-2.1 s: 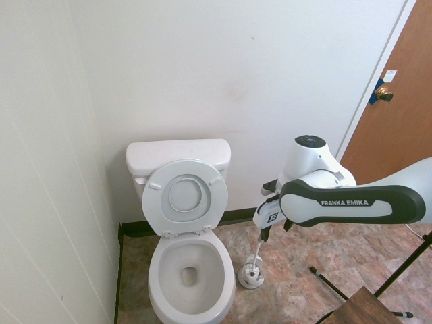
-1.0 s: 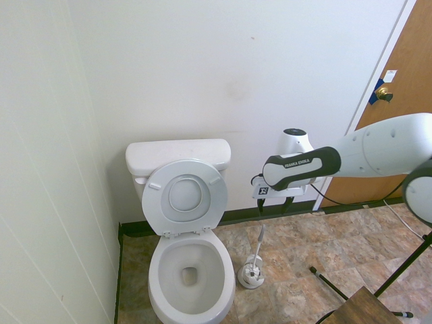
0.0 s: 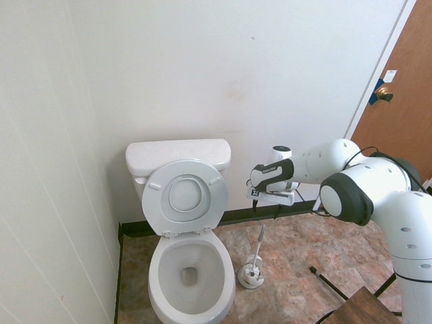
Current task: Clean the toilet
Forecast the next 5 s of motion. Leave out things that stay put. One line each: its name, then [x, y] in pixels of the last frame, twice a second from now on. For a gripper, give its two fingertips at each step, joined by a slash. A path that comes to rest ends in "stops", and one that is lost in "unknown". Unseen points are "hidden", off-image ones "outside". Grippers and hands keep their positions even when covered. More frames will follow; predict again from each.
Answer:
white toilet brush: [256, 257] [256, 257] [256, 257] [256, 257] [256, 257] [255, 256] [257, 256] [265, 252] [276, 238] [268, 224] [245, 223]
robot gripper: [255, 217]/[274, 220] [253, 226]/[272, 230] [250, 234]/[268, 238] [250, 234]/[267, 238] [252, 234]/[264, 236] [256, 235]/[261, 236] [259, 237]/[263, 237] [269, 233]/[273, 233] [281, 215]/[285, 216] [275, 202]/[280, 203] [255, 201]/[261, 202]

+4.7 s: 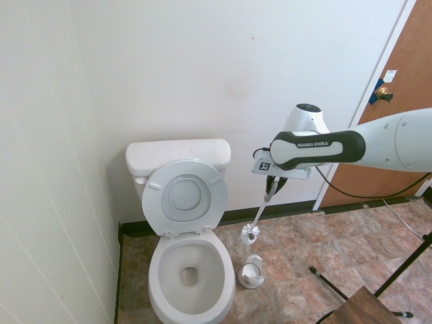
white toilet brush: [259, 215] [234, 231] [212, 239] [192, 248] [186, 255] [181, 262] [180, 269] [181, 273] [182, 275] [183, 278] [189, 280]
robot gripper: [267, 194]/[273, 195] [244, 207]/[250, 208] [219, 220]/[224, 221] [195, 233]/[200, 234] [187, 241]/[192, 242] [179, 249]/[185, 250] [177, 257]/[182, 257] [177, 261]/[182, 261] [177, 264]/[182, 264] [176, 267]/[181, 267] [185, 273]/[190, 273]

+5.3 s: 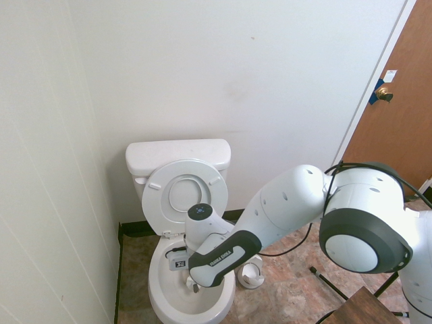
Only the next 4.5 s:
white toilet brush: [197, 281] [208, 267] [203, 256] [180, 257] [185, 251] [218, 234] [258, 232] [261, 246] [258, 249] [260, 250]
robot gripper: [198, 276]/[204, 277] [212, 263]/[217, 265] [205, 248]/[209, 249] [182, 243]/[187, 245] [186, 237]/[192, 238] [222, 217]/[227, 217] [267, 205]/[273, 207] [268, 218]/[273, 220] [264, 222]/[268, 224] [266, 225]/[271, 226]

